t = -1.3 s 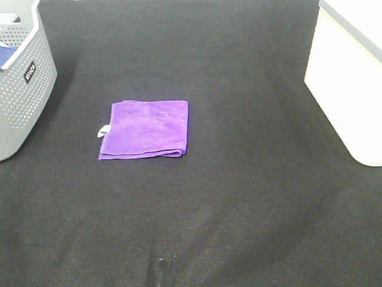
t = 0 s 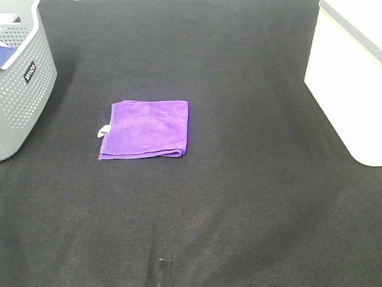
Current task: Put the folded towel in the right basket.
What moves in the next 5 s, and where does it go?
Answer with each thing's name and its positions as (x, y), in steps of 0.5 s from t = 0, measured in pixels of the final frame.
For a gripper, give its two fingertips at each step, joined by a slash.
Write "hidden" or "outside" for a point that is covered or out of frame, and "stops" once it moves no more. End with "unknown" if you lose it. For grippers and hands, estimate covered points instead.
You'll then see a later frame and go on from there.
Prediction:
black robot gripper: outside outside outside outside outside outside outside (187, 52)/(234, 81) (180, 86)/(220, 109) (175, 107)/(210, 126) (157, 112)/(190, 129)

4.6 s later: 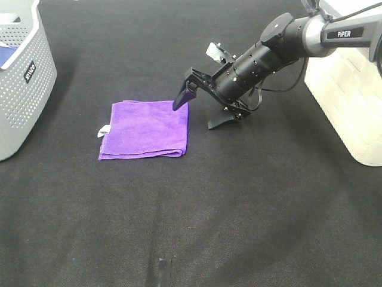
folded purple towel: (145, 130) (145, 130) (142, 130) hidden hidden hidden (379, 38) hidden hidden hidden hidden
black robot gripper: (174, 109)/(209, 128) (152, 113)/(185, 130) (158, 126)/(169, 129) outside outside outside outside outside outside outside outside

